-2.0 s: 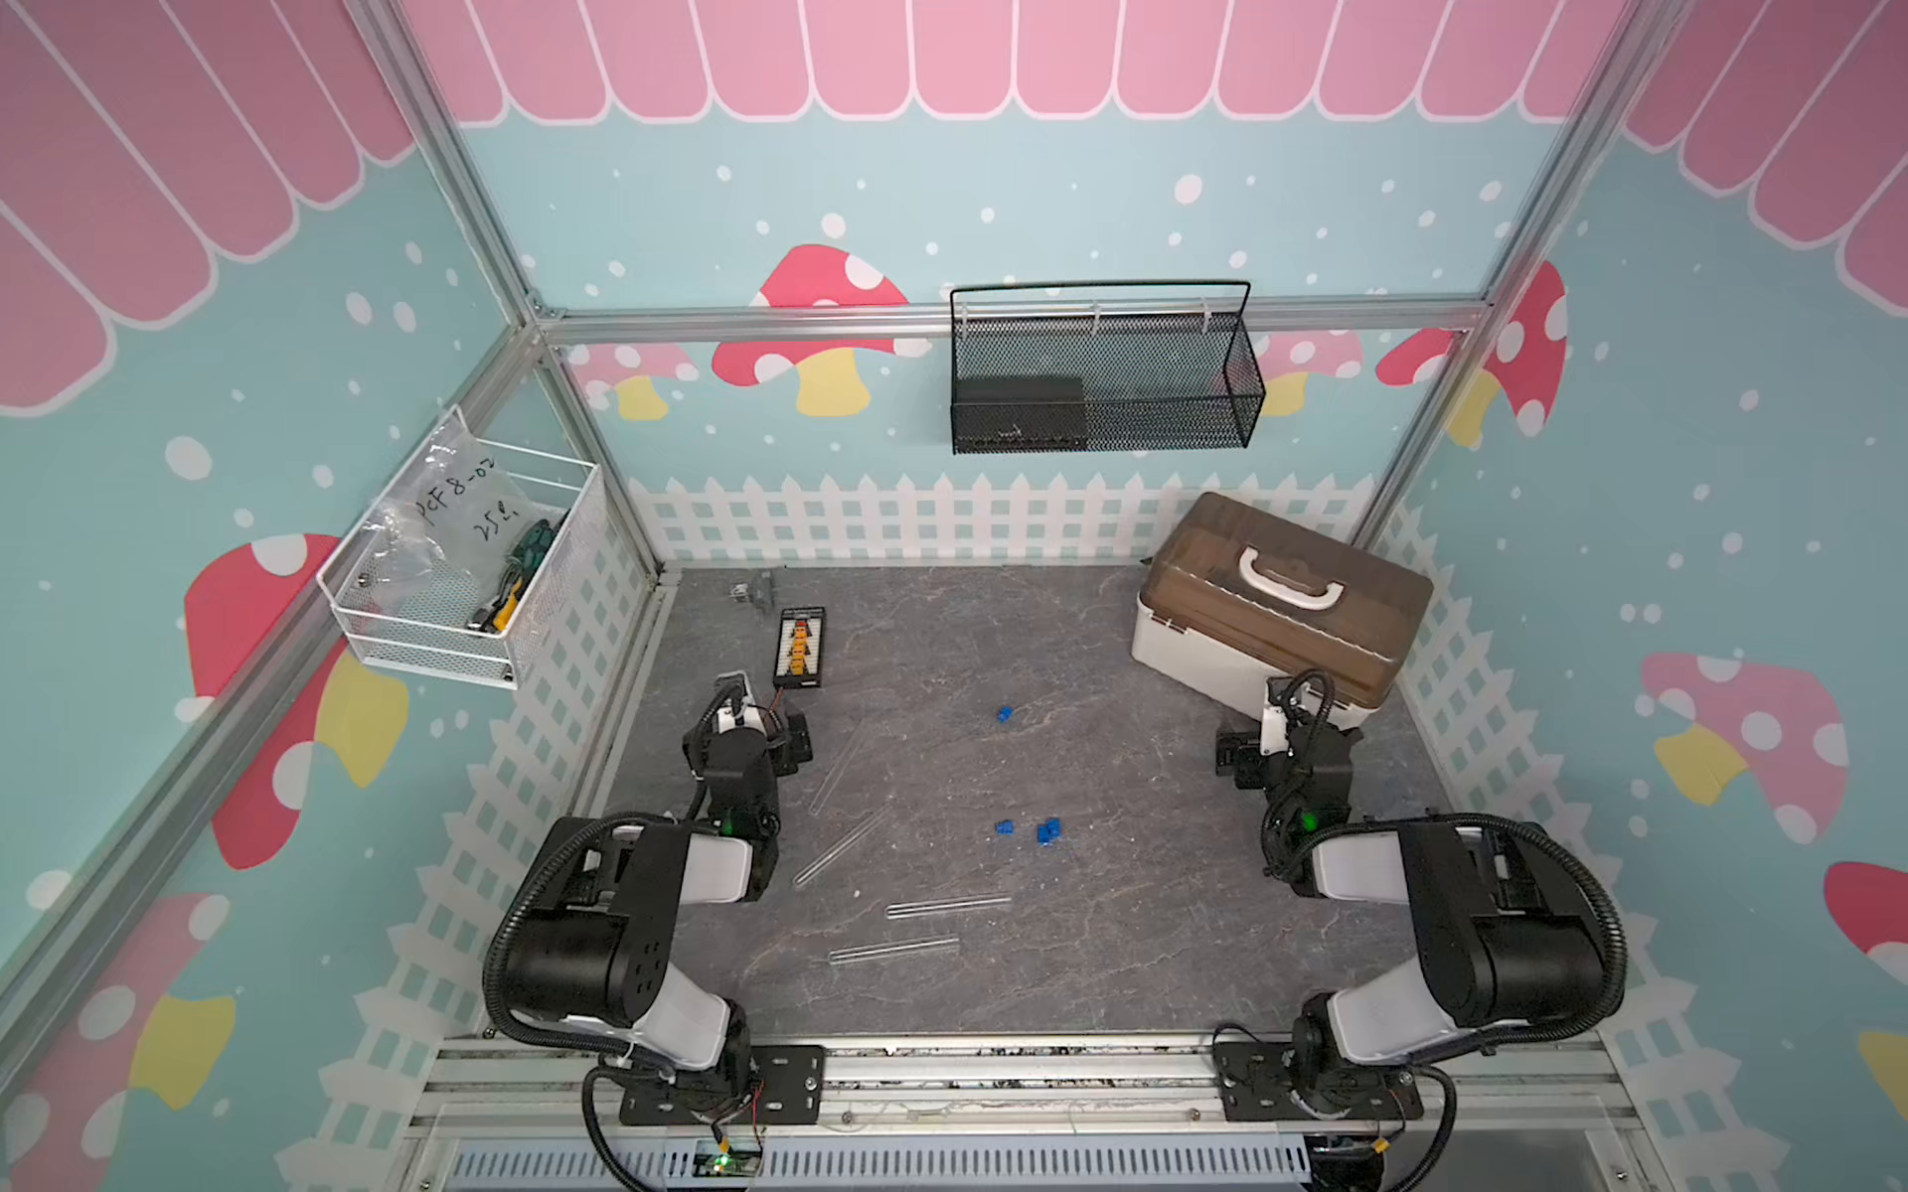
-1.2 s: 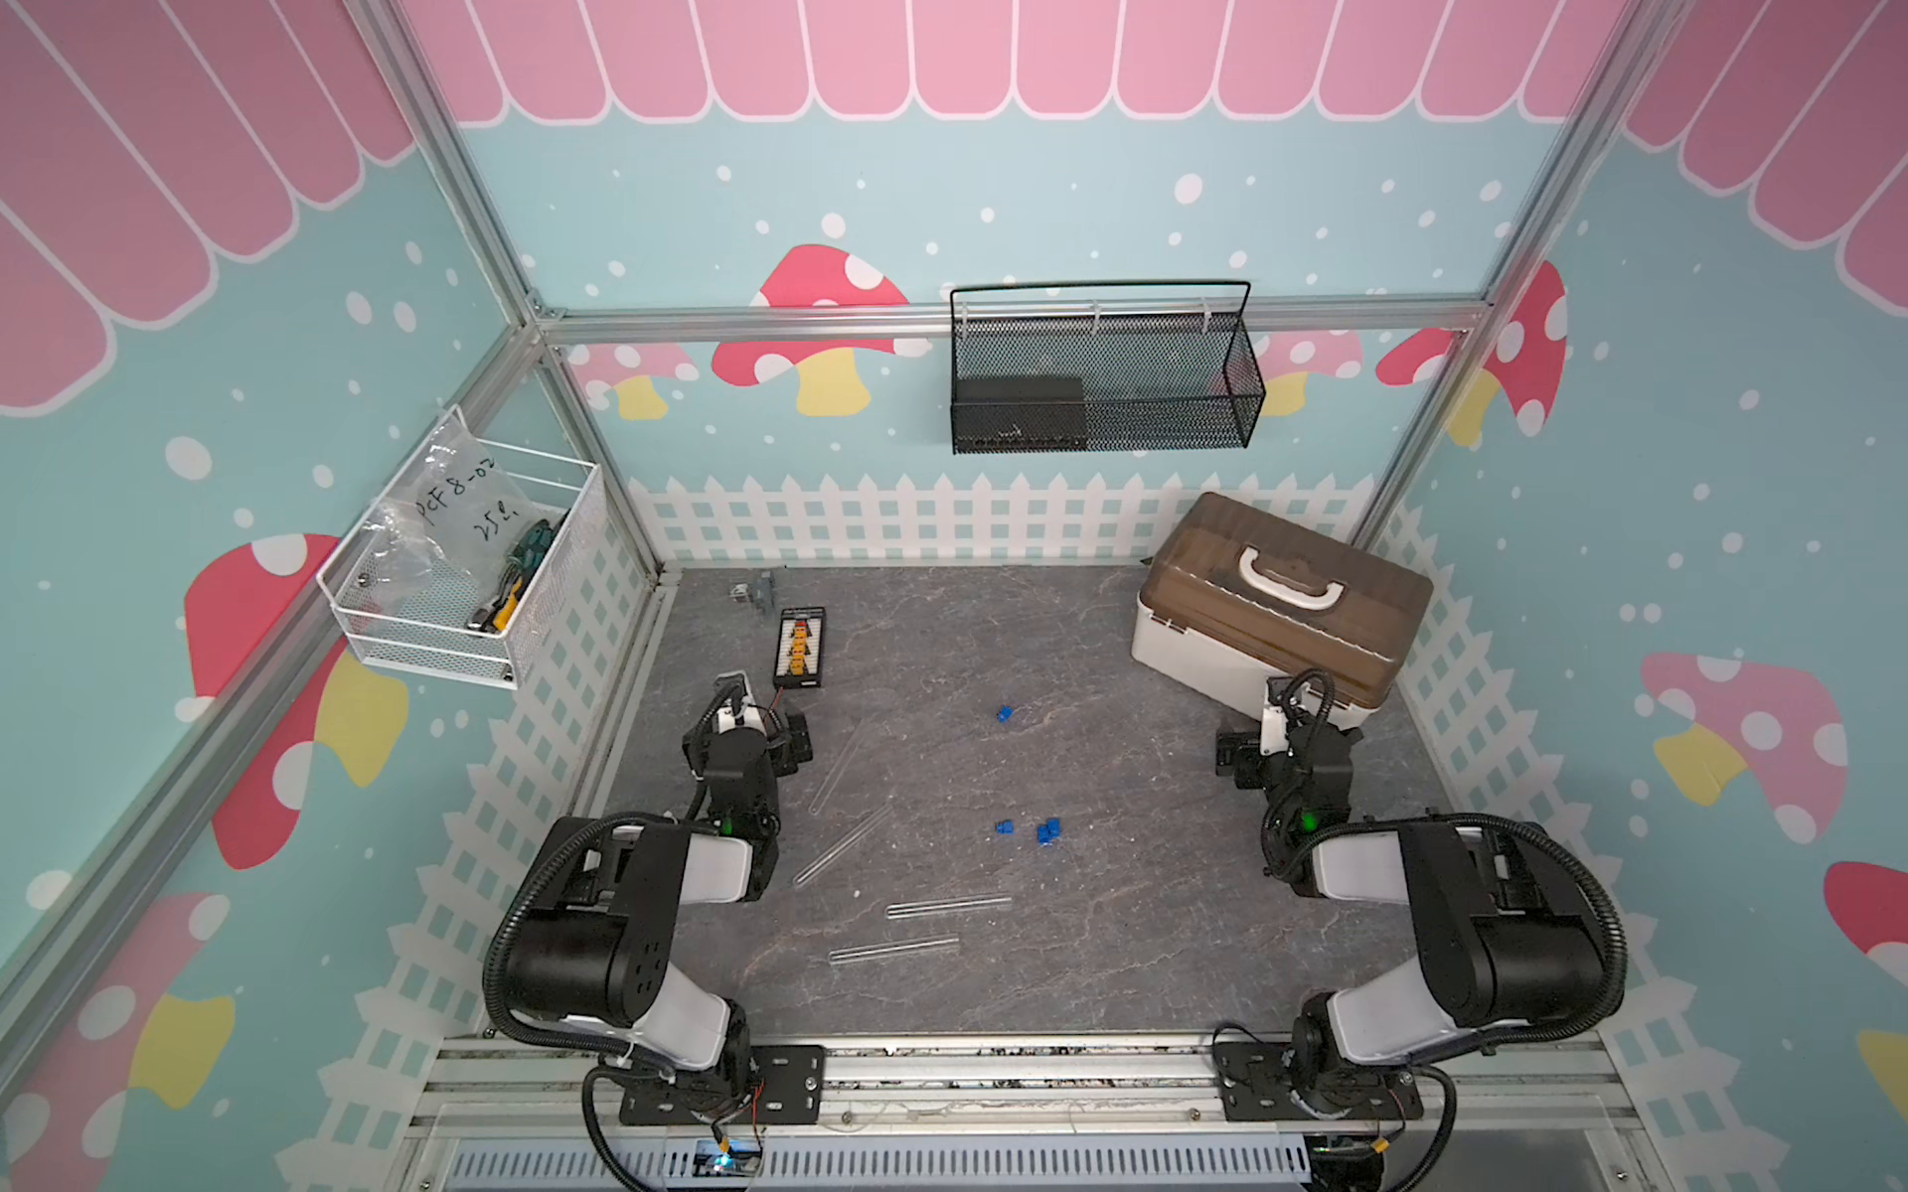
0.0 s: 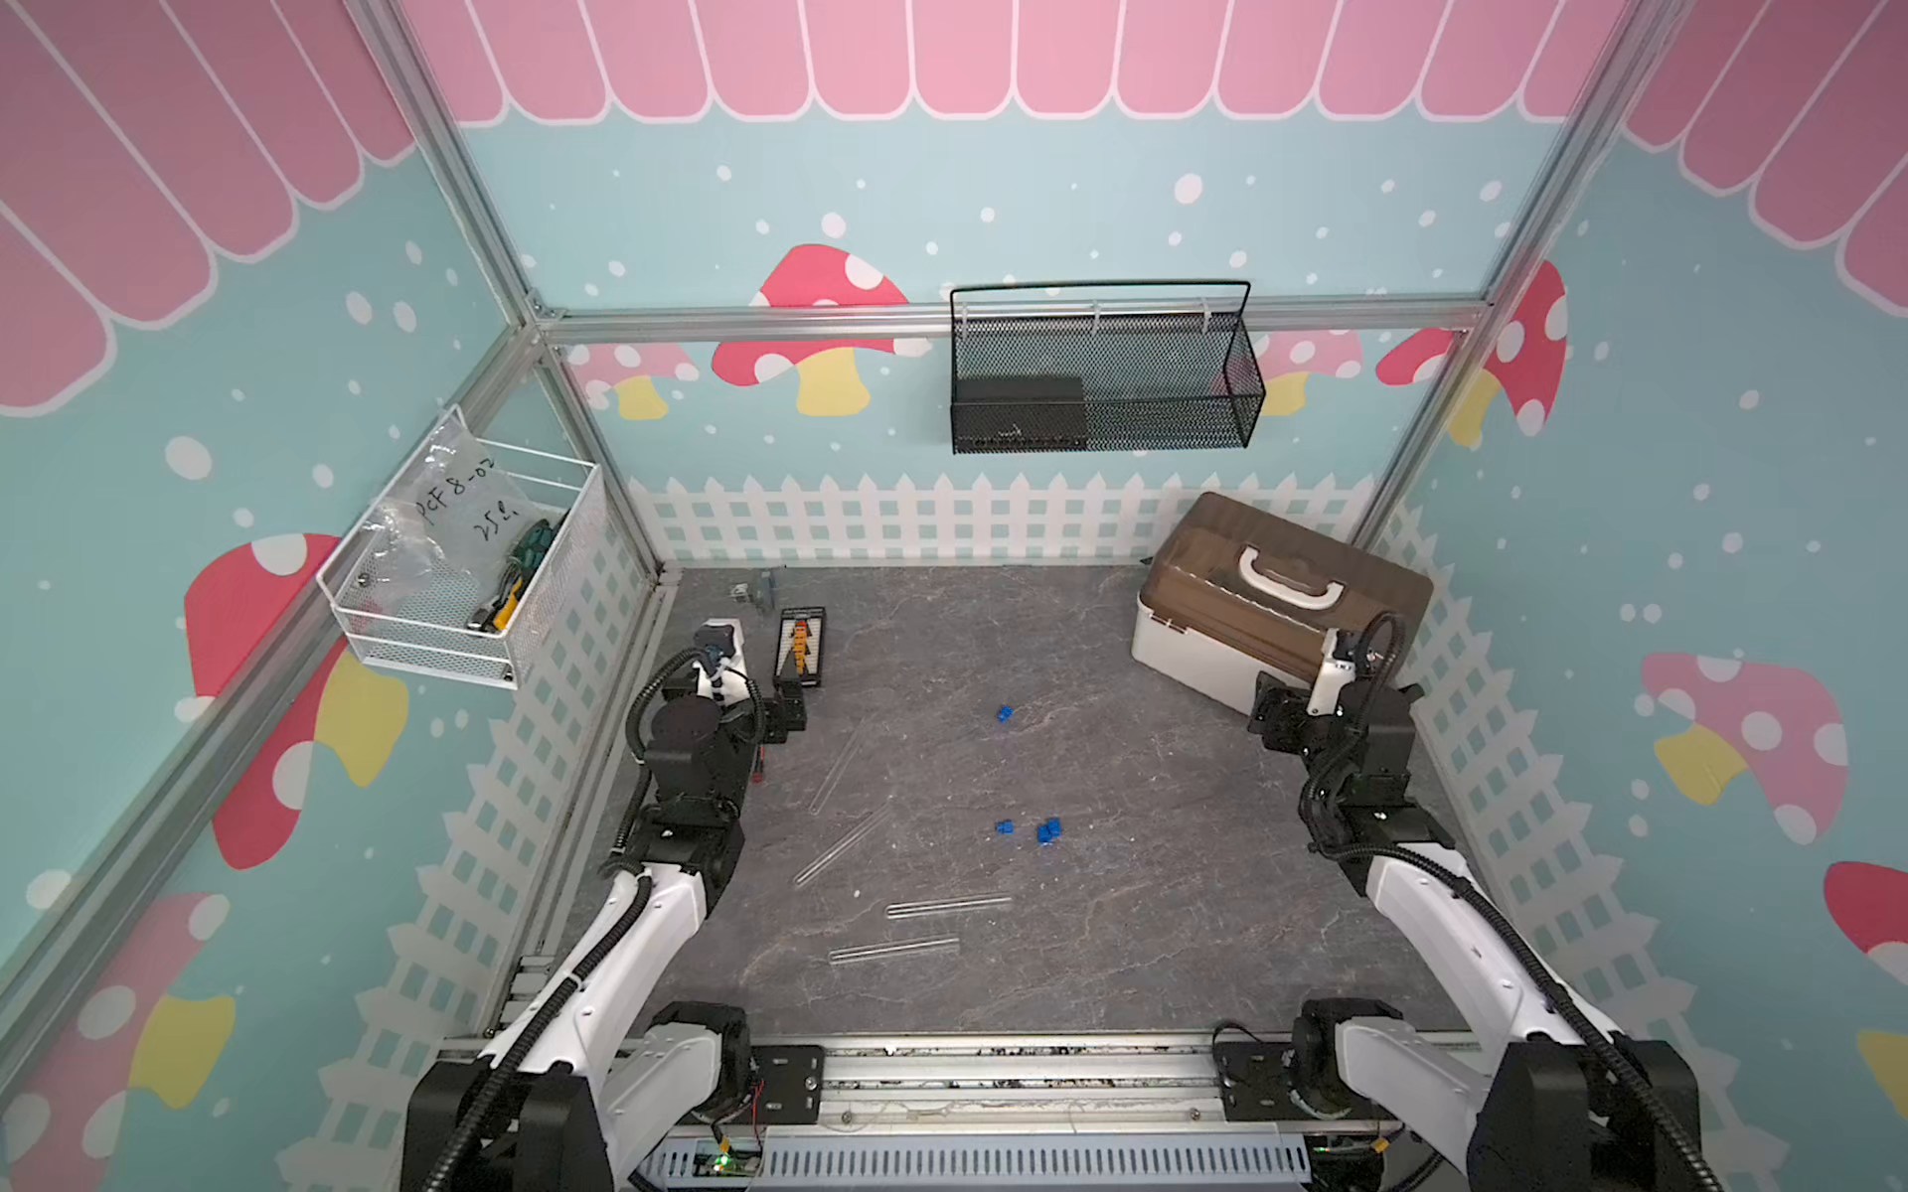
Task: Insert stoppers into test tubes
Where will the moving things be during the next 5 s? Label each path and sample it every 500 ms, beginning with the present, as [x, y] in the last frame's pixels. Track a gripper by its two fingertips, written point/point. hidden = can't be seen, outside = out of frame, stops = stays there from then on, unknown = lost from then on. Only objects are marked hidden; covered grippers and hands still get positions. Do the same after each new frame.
robot's left gripper: [711, 656]/[791, 656] [880, 703]/[927, 756] [956, 779]/[972, 842] [974, 842]/[975, 894] [959, 866]/[955, 911] [956, 876]/[952, 915] [953, 885]/[950, 918] stops
robot's right gripper: [1261, 676]/[1327, 689] [1221, 726]/[1276, 737] [1211, 747]/[1264, 759] stops

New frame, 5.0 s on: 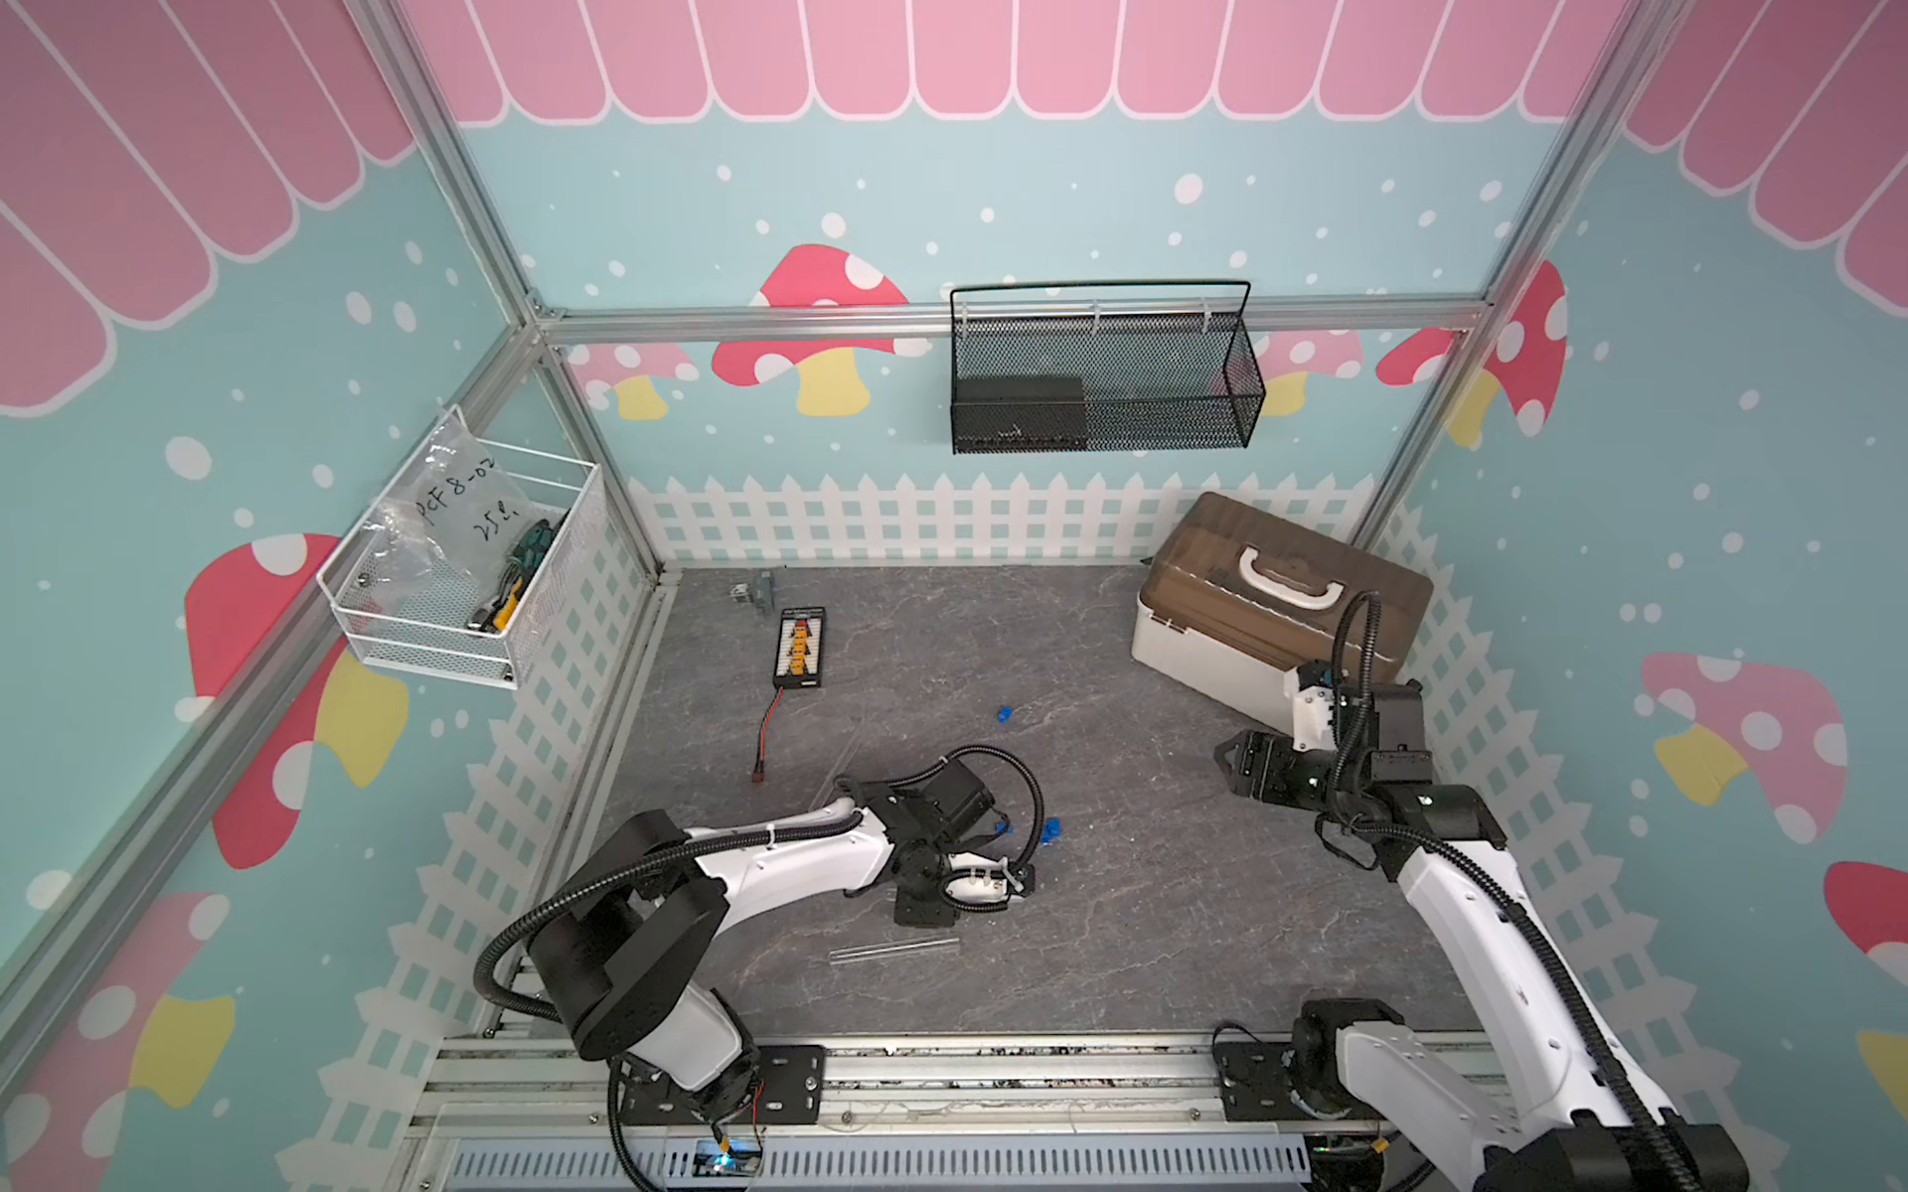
clear test tube: [945, 906] [945, 882] [969, 854] [975, 846] stops
robot's left gripper: [950, 892]/[949, 905] [969, 857]/[969, 868] [991, 835]/[992, 846] [995, 832]/[997, 842] [995, 832]/[995, 842] [994, 832]/[995, 843] [993, 832]/[995, 842] [992, 822]/[995, 849] [985, 808]/[994, 864] [989, 809]/[995, 843] [990, 815]/[994, 834]
robot's right gripper: [1218, 752]/[1274, 763] [1167, 771]/[1216, 781] [1065, 825]/[1103, 828] [1023, 842]/[1055, 844] [1014, 827]/[1037, 829] [1014, 832]/[1029, 834] [1013, 832]/[1022, 833] [1012, 832]/[1017, 832] stops

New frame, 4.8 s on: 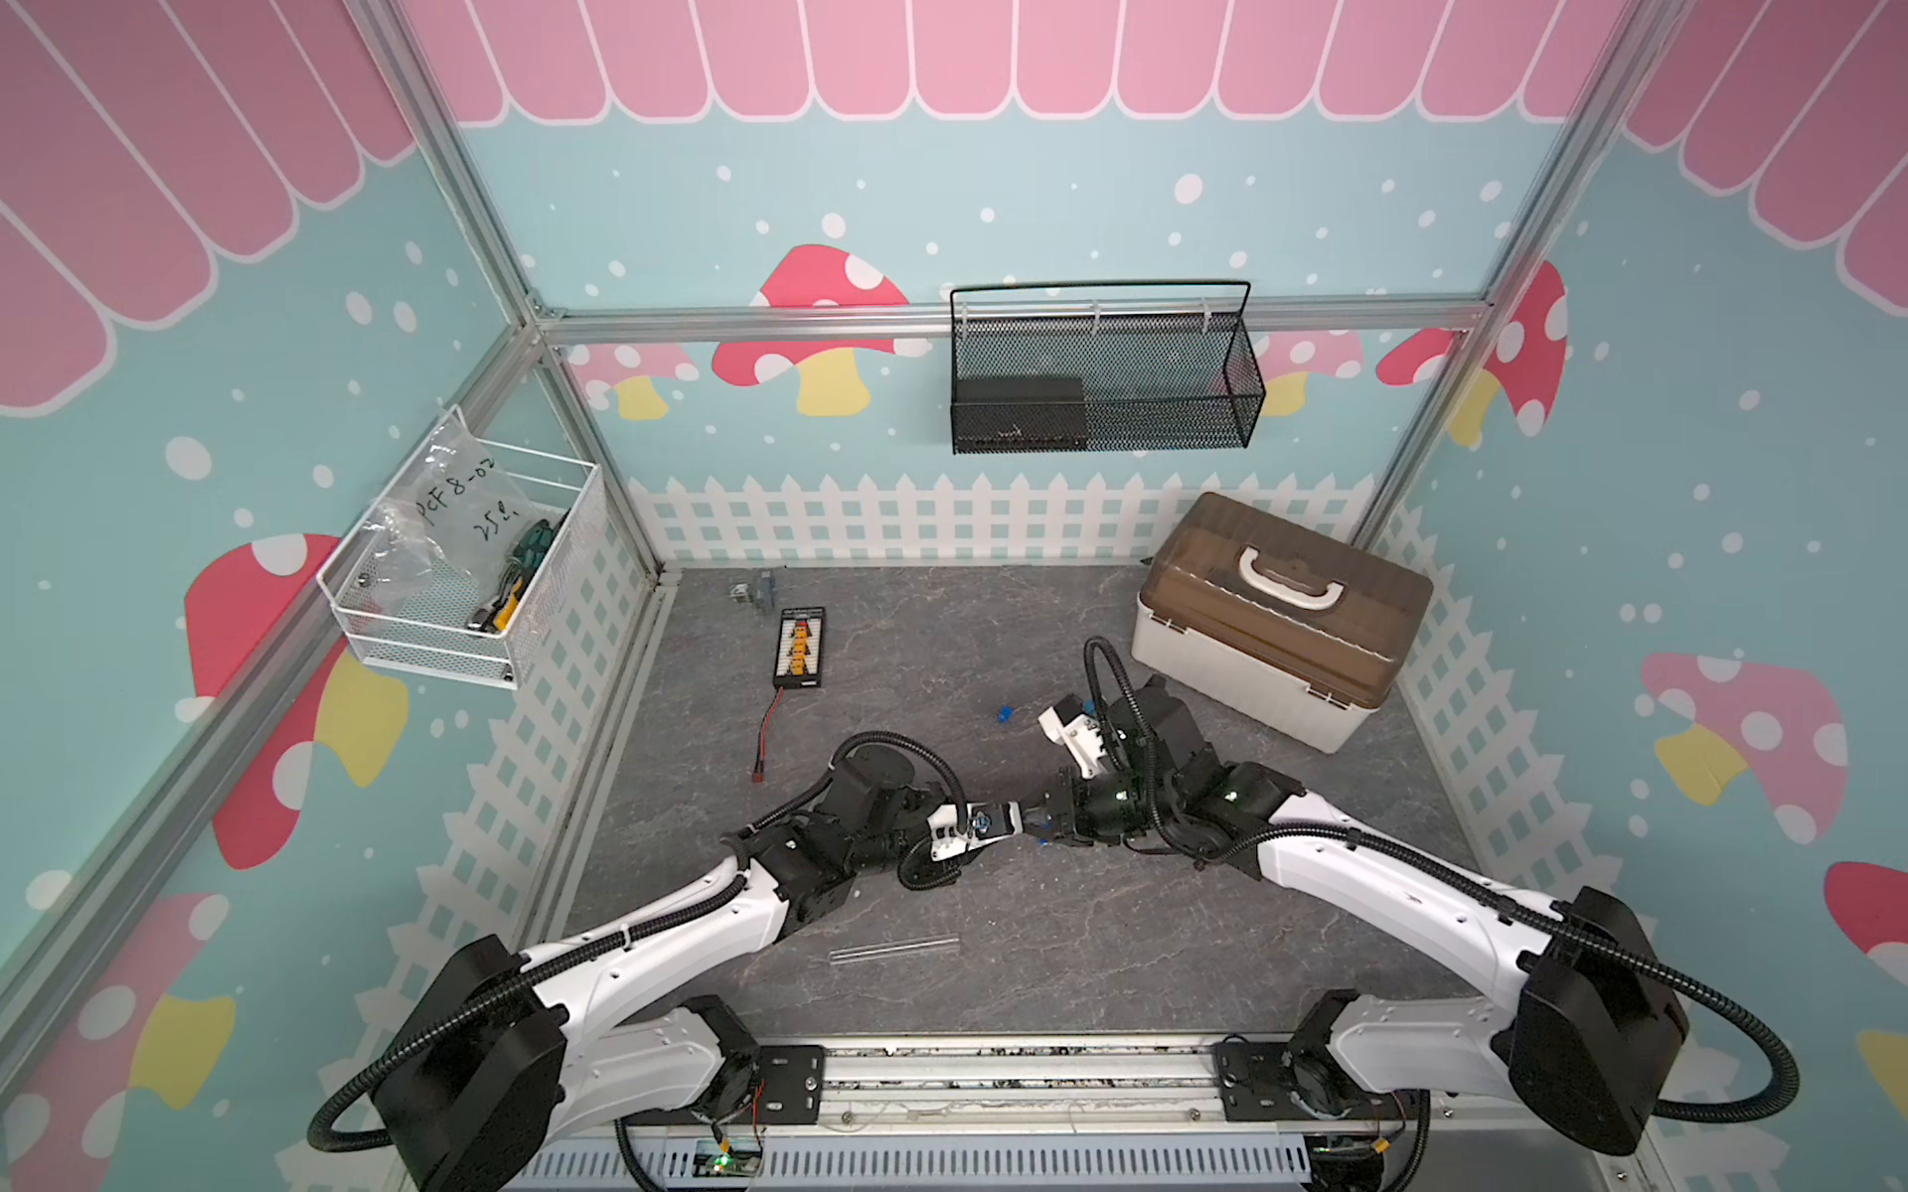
clear test tube: [963, 840] [963, 837] [958, 830] [919, 797] [879, 777] [856, 772] stops
robot's left gripper: [990, 814]/[994, 838] [990, 818]/[992, 832] [990, 803]/[993, 816] [938, 755]/[944, 766] [884, 734]/[891, 743] [866, 734]/[874, 743] stops
robot's right gripper: [1006, 819]/[1010, 821] [1006, 820]/[1010, 821] [1006, 783]/[1028, 786] [1092, 729]/[1118, 712] [1047, 819]/[1050, 786] [1018, 838]/[1017, 809] stops

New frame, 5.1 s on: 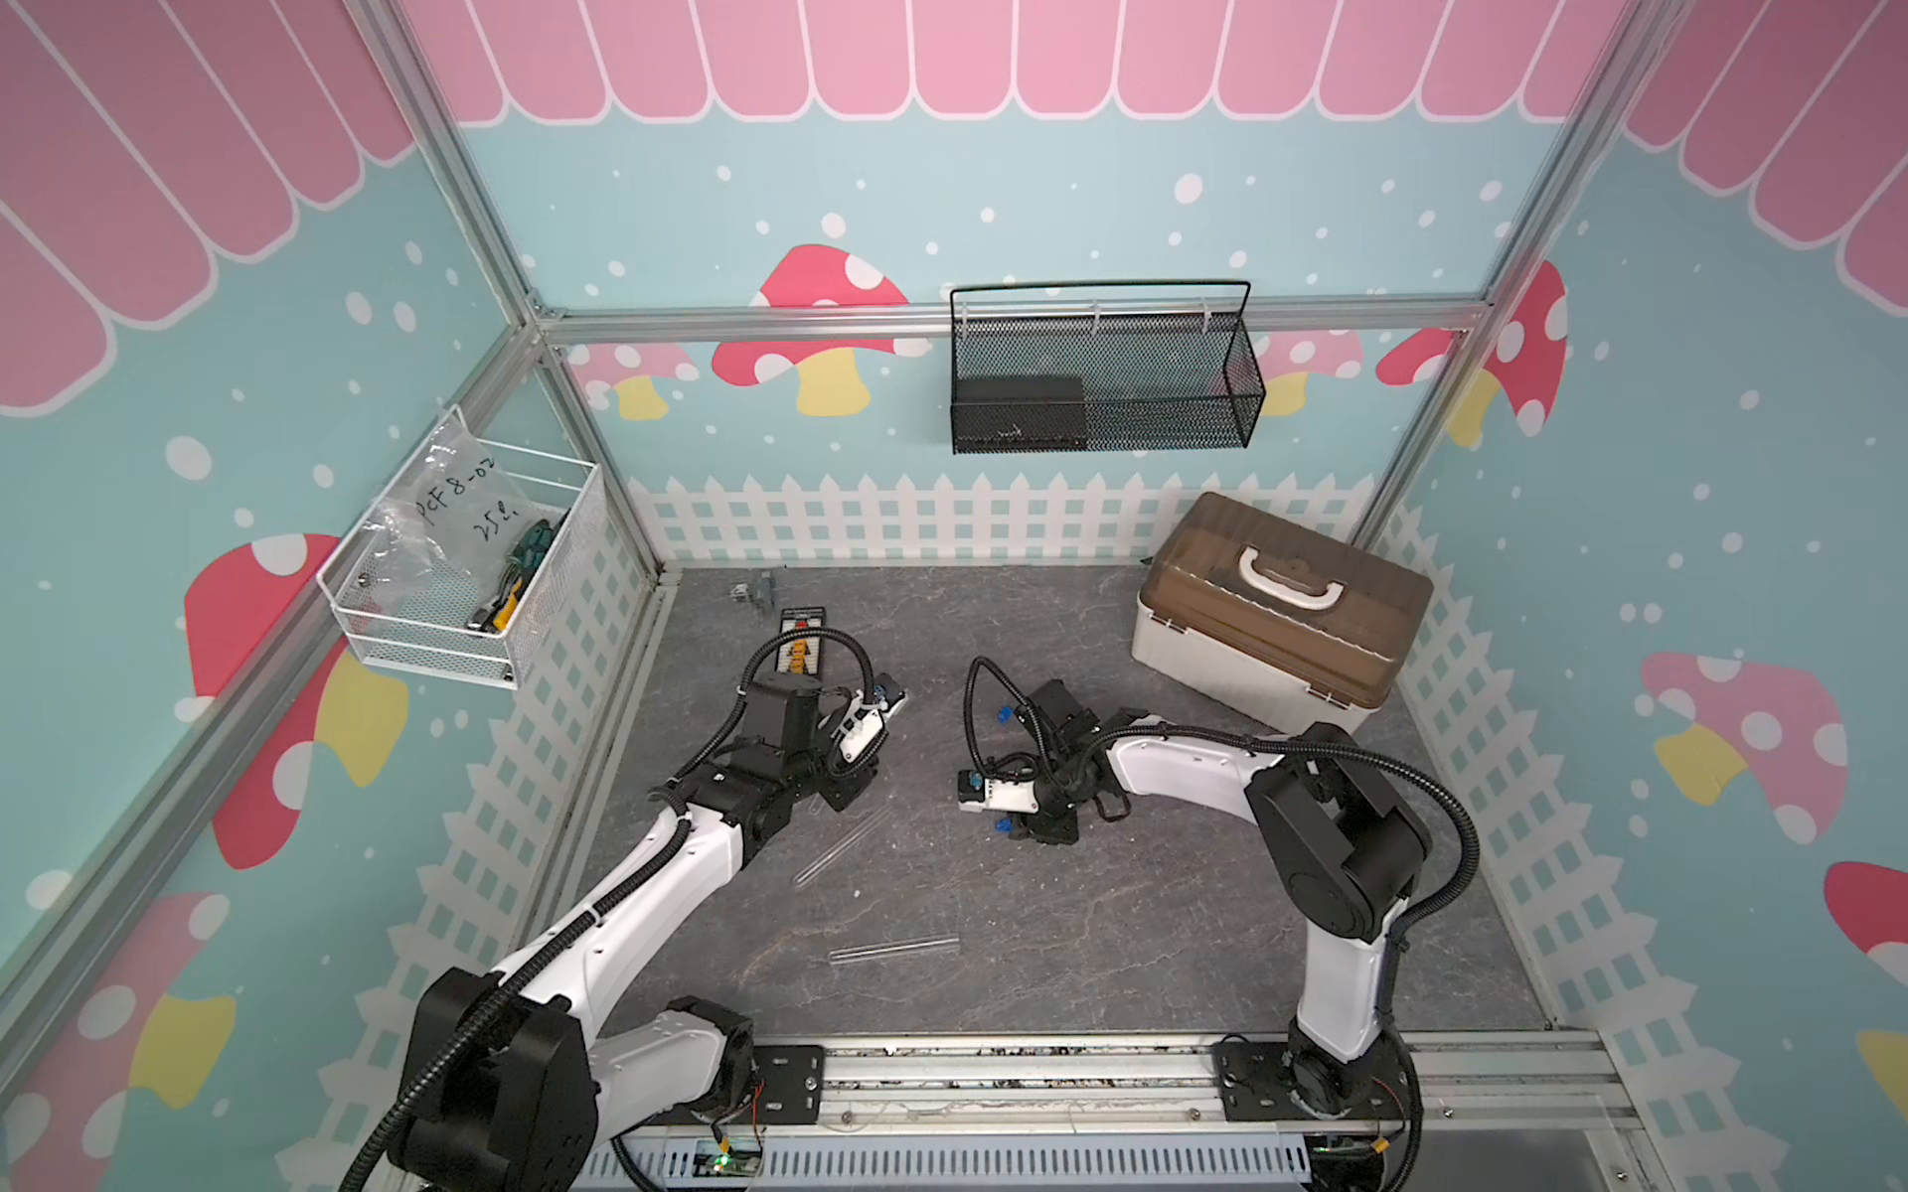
clear test tube: [856, 772] [856, 772] [856, 772] [856, 772] [877, 778] [925, 793] [955, 803] stops
robot's left gripper: [867, 734]/[875, 742] [867, 734]/[875, 742] [868, 734]/[875, 742] [868, 734]/[875, 742] [895, 752]/[901, 762] [945, 780]/[947, 792] stops
robot's right gripper: [1014, 837]/[1013, 819] [1009, 833]/[1008, 816] [1006, 835]/[1006, 819] [1005, 831]/[1004, 823] [1019, 815]/[1019, 809] [1055, 834]/[1058, 828] [1035, 821]/[1037, 815] [1031, 823]/[1033, 818] [1030, 823]/[1032, 818] [1021, 821]/[1023, 816] [1011, 822]/[1014, 817]

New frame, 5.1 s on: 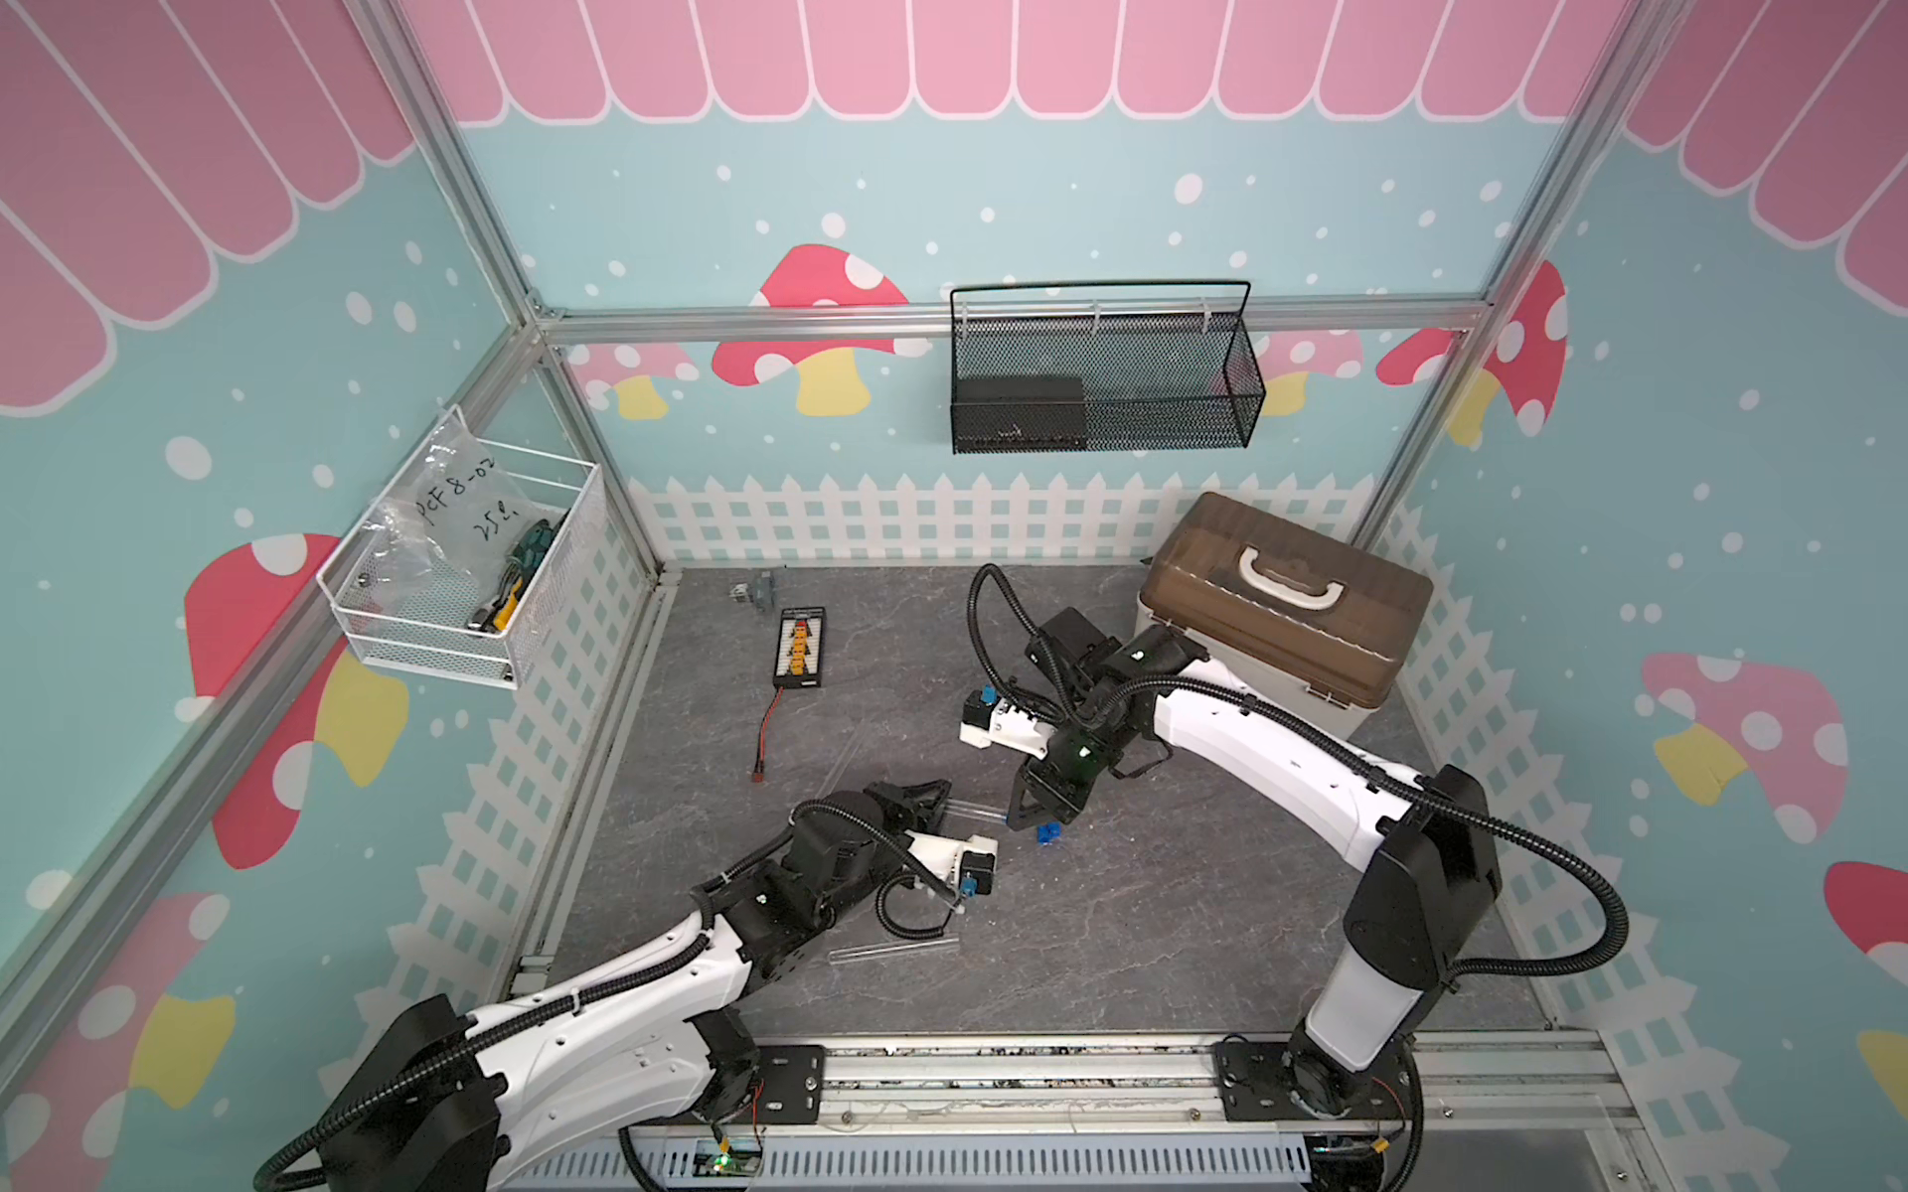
clear test tube: [948, 808] [969, 828] [990, 814] [990, 763] [993, 763] [993, 766] [999, 757] [999, 748] stops
blue stopper: [1014, 817] [1035, 846] [1041, 808] [1026, 712] [1022, 712] [1020, 718] [1022, 706] [1022, 697] stops
robot's left gripper: [951, 789]/[951, 798] [973, 808]/[973, 819] [998, 776]/[1003, 789] [1023, 744]/[1029, 756] [1025, 745]/[1031, 757] [1027, 746]/[1033, 758] [1032, 735]/[1037, 748] [1032, 727]/[1037, 740] stops
robot's right gripper: [1011, 821]/[1013, 817] [986, 801]/[995, 784] [1047, 696]/[1079, 668] [1036, 694]/[1054, 709] [1027, 693]/[1037, 710] [1018, 702]/[1026, 717] [1017, 689]/[1020, 701] stops

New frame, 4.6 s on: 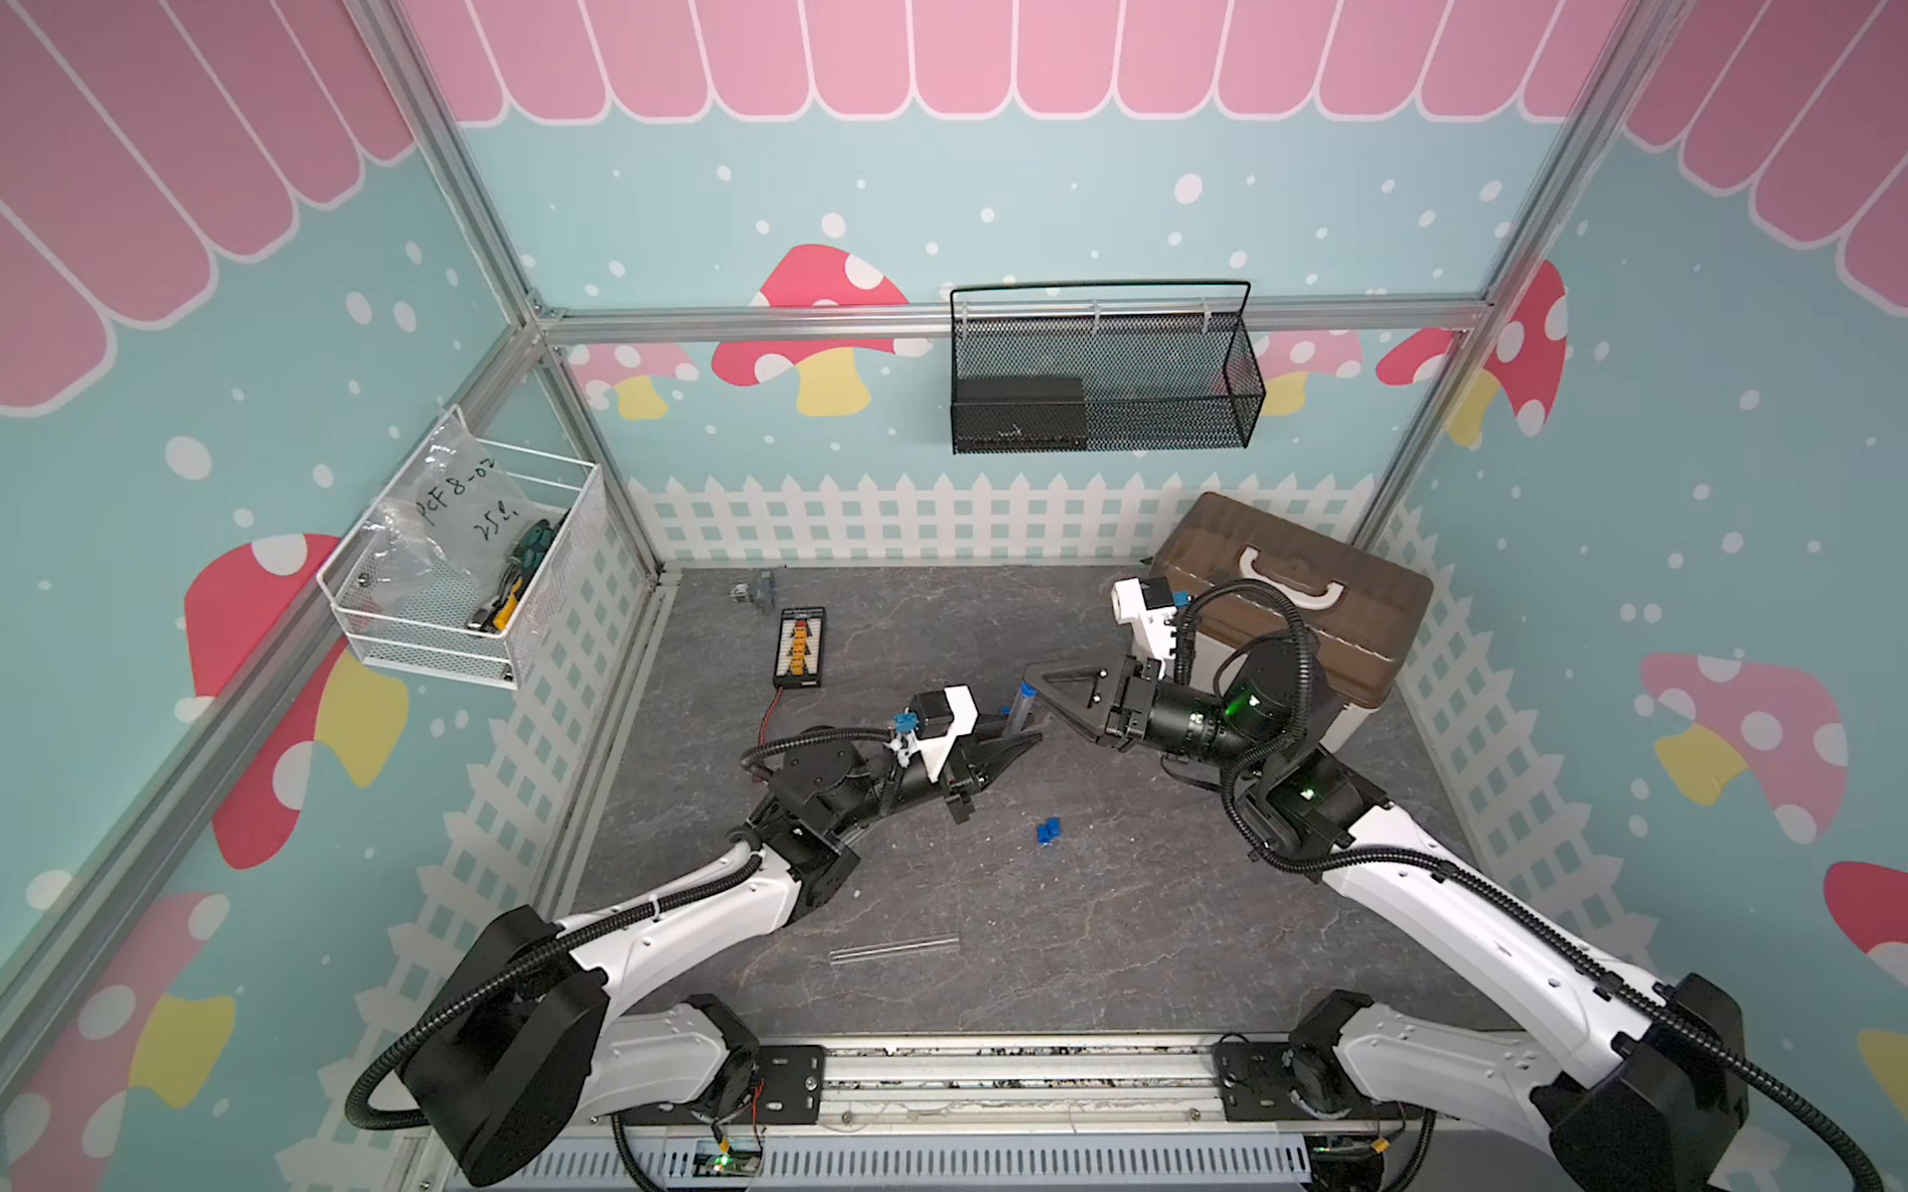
clear test tube: [999, 742] [997, 741] [994, 740] [992, 739] [988, 736] [996, 729] [1011, 750] [988, 759] [946, 738] [932, 737] [930, 739]
blue stopper: [1026, 691] [1026, 690] [1026, 689] [1025, 688] [1023, 688] [1042, 686] [1063, 710] [1039, 724] [992, 708] [977, 709] [975, 712]
robot's left gripper: [1035, 720]/[1040, 732] [1033, 719]/[1039, 731] [1032, 717]/[1037, 729] [1027, 714]/[1033, 726] [1024, 711]/[1030, 723] [1022, 717]/[1028, 729] [1023, 758]/[1028, 768] [984, 784]/[989, 793] [936, 738]/[943, 745] stops
robot's right gripper: [1022, 677]/[1023, 686] [1022, 679]/[1022, 687] [1019, 681]/[1021, 687] [1020, 683]/[1021, 690] [1020, 681]/[1022, 691] [1047, 658]/[1056, 677] [1132, 688]/[1154, 700] [1150, 749]/[1179, 758] [1152, 775]/[1181, 784] stops

